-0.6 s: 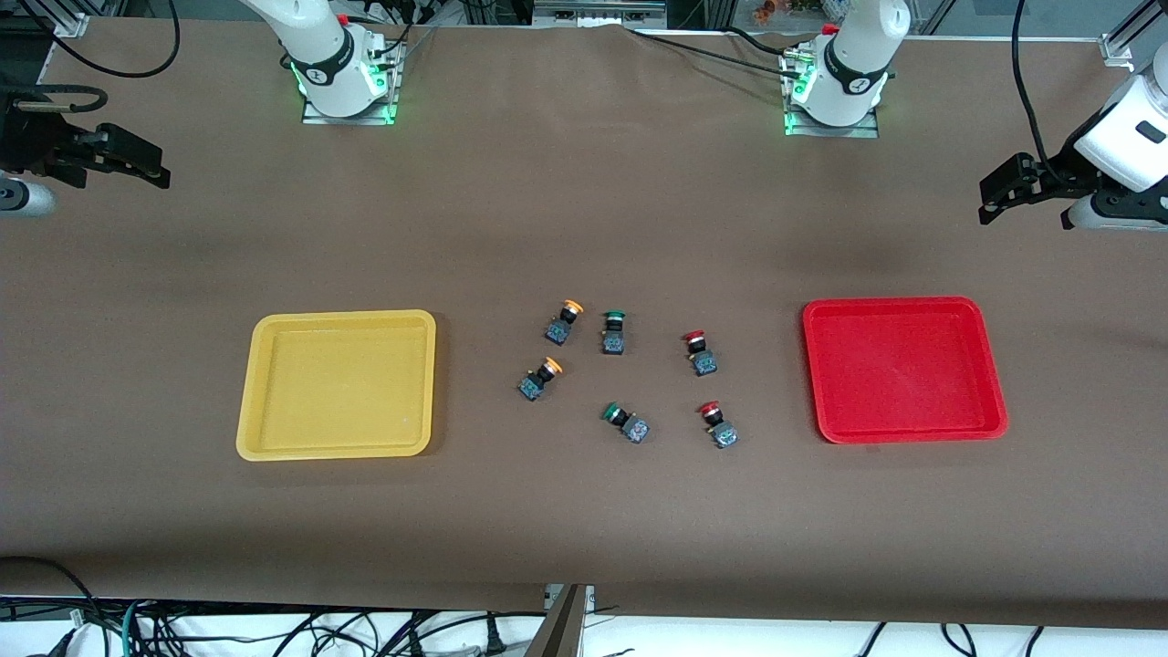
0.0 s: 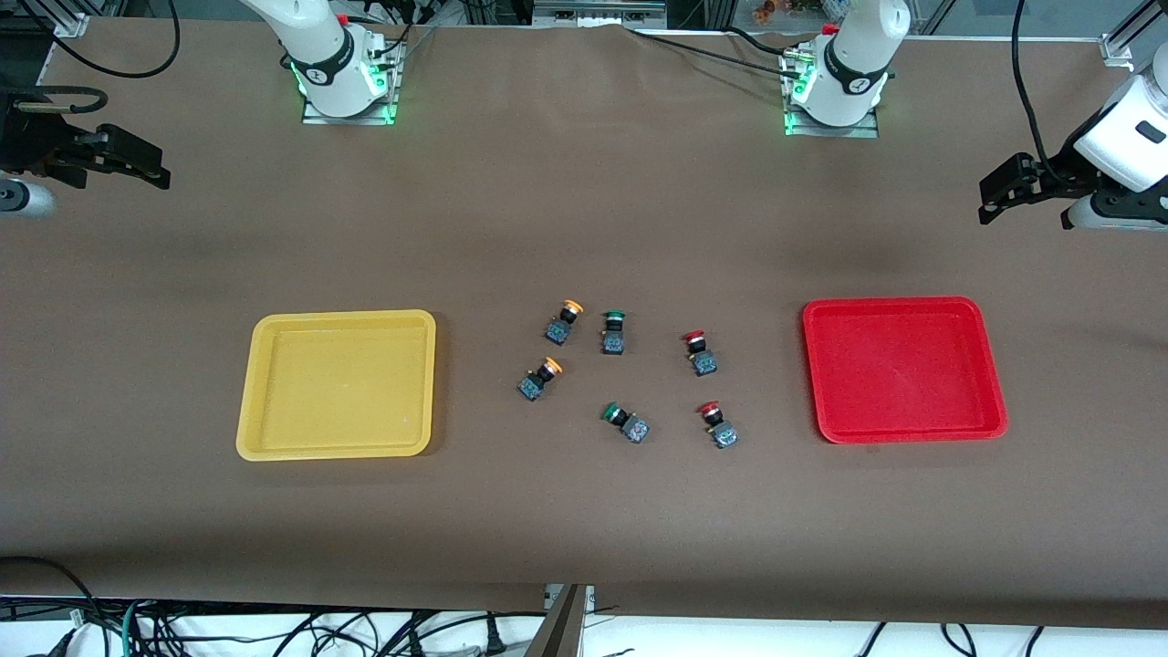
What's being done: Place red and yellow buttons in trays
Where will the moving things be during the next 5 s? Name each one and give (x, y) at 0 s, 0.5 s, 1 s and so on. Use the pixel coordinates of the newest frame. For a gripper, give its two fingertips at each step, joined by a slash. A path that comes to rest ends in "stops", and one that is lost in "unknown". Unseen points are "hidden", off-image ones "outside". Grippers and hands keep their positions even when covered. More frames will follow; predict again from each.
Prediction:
yellow push button: (564, 321) (564, 321) (564, 321) (564, 321) (564, 321) (564, 321) (548, 323) (375, 344) (280, 368) (287, 380) hidden
red push button: (719, 425) (719, 425) (719, 425) (719, 425) (719, 425) (719, 425) (719, 425) (719, 425) (721, 423) (804, 411) (860, 383)
robot's left gripper: (986, 215)/(1062, 218) (986, 211)/(1062, 215) (972, 242)/(1044, 246) (886, 322)/(944, 328) (809, 372)/(860, 382) (731, 435)/(779, 446) (700, 445)/(745, 453) (705, 437)/(738, 443) (711, 440)/(730, 443) (802, 426)/(823, 434) (846, 393)/(864, 406)
robot's right gripper: (89, 184)/(165, 184) (119, 221)/(190, 222) (228, 306)/(288, 317) (432, 319)/(481, 340) (519, 318)/(561, 340) (542, 312)/(581, 333) (544, 319)/(562, 328) (362, 340)/(385, 346) (276, 364)/(297, 367) (273, 375)/(306, 380) (399, 352)/(444, 372)

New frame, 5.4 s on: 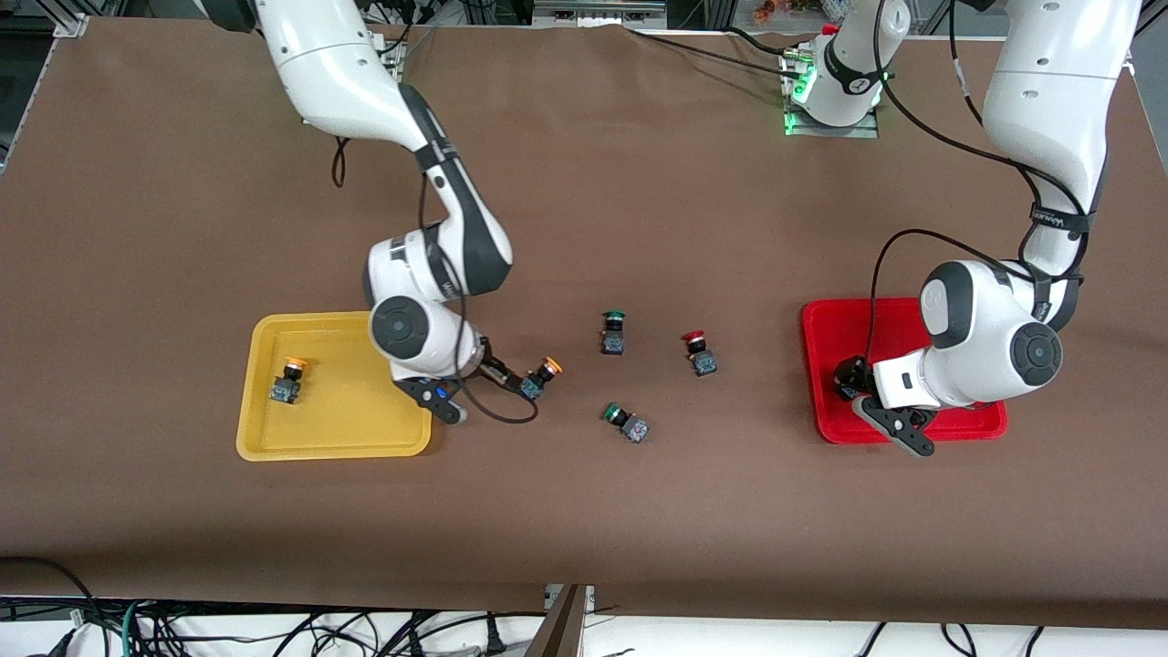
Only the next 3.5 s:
yellow push button: (538, 378) (538, 378) (535, 376) (494, 374) (383, 370) (349, 373) stops
red push button: (701, 352) (701, 352) (701, 352) (701, 352) (761, 345) hidden hidden hidden
robot's left gripper: (836, 387)/(870, 413) (743, 366)/(792, 376) (678, 367)/(723, 364) (688, 364)/(713, 361) (743, 354)/(766, 355) (860, 368)/(881, 380) (861, 381)/(881, 399) (878, 353)/(932, 378)
robot's right gripper: (471, 352)/(510, 379) (502, 365)/(538, 393) (517, 366)/(544, 386) (486, 373)/(504, 384) (354, 370)/(375, 376) (332, 368)/(361, 373) (232, 334)/(290, 336) (137, 264)/(205, 261)

